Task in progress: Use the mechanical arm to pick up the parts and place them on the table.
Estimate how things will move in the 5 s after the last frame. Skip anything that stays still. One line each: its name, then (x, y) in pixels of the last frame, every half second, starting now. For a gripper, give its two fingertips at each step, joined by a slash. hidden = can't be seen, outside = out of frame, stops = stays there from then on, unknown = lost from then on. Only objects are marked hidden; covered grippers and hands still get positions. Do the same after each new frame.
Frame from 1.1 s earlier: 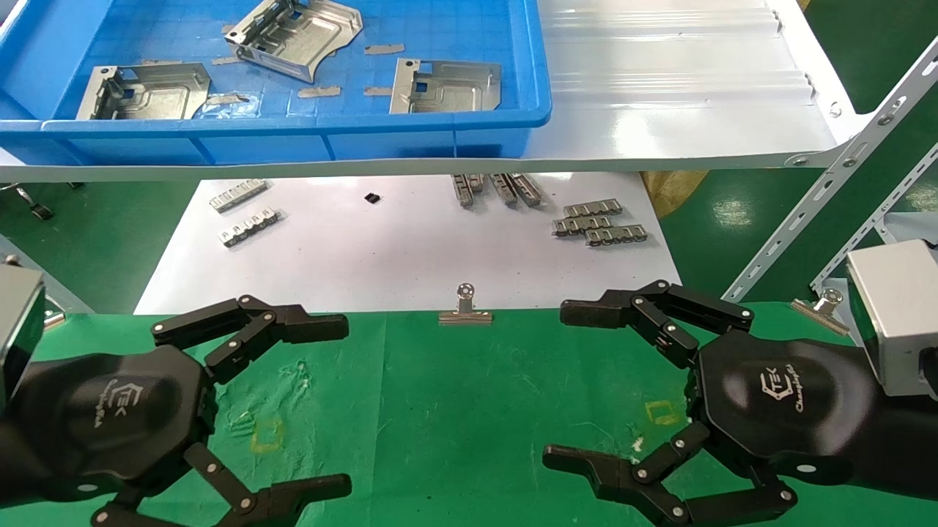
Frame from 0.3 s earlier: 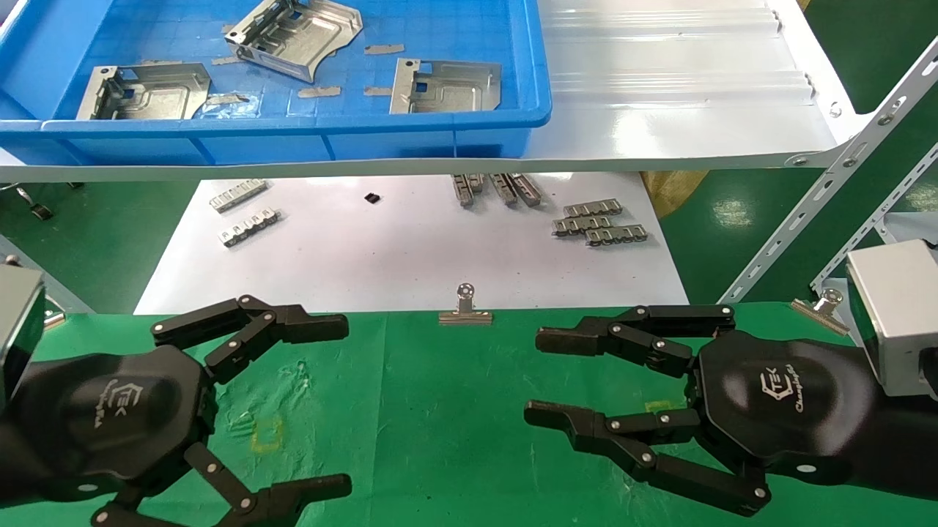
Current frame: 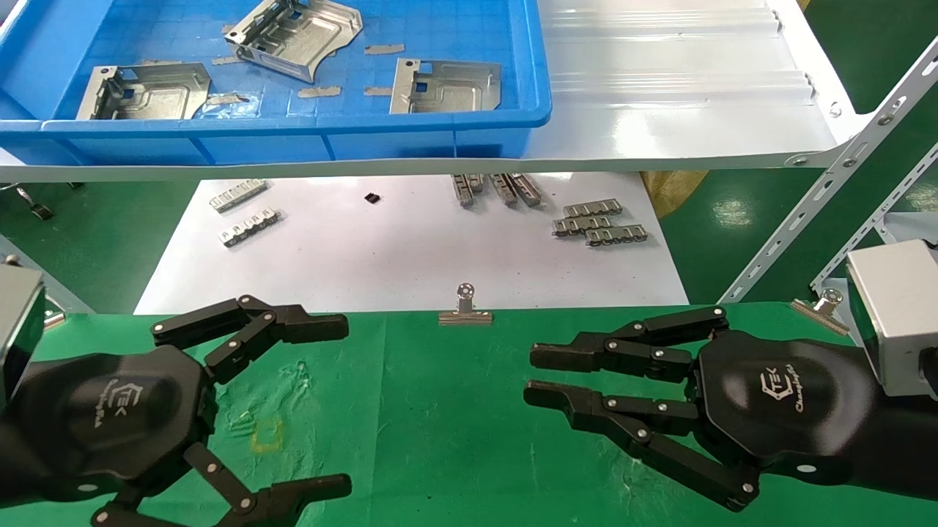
stamped silver metal bracket: (295, 32) (295, 32) (295, 32) (295, 32) (295, 32) (295, 32) (295, 32) (300, 33) (334, 52) (397, 94) (362, 240)
robot's left gripper: (344, 469)/(344, 340) (344, 469)/(344, 340) (344, 469)/(344, 340) (351, 382)/(341, 262) (371, 2)/outside (327, 8)/outside (276, 12)/outside (273, 27)/(245, 8) outside (347, 54)/(341, 43) (328, 195)/(325, 182)
robot's right gripper: (581, 393)/(583, 356) (579, 378)/(580, 369) (579, 377)/(579, 371) (579, 376)/(579, 371) (579, 377)/(579, 371) (579, 377)/(579, 370) (580, 389)/(582, 360) (588, 415)/(591, 340) (599, 435)/(602, 328) stops

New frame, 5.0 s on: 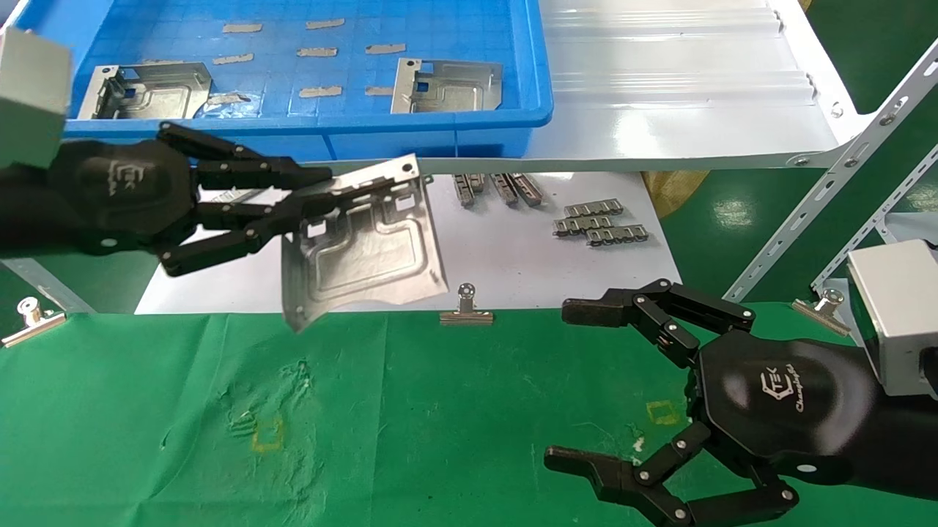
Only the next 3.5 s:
stamped silver metal bracket: (362, 240) (306, 398) (278, 426) (274, 431) (269, 437) stops
robot's left gripper: (328, 195)/(325, 182) (297, 340)/(298, 329) (270, 385)/(272, 374) (259, 399)/(262, 385) (264, 377)/(266, 346) (263, 377)/(263, 321) (295, 377)/(291, 308) (326, 376)/(316, 300)

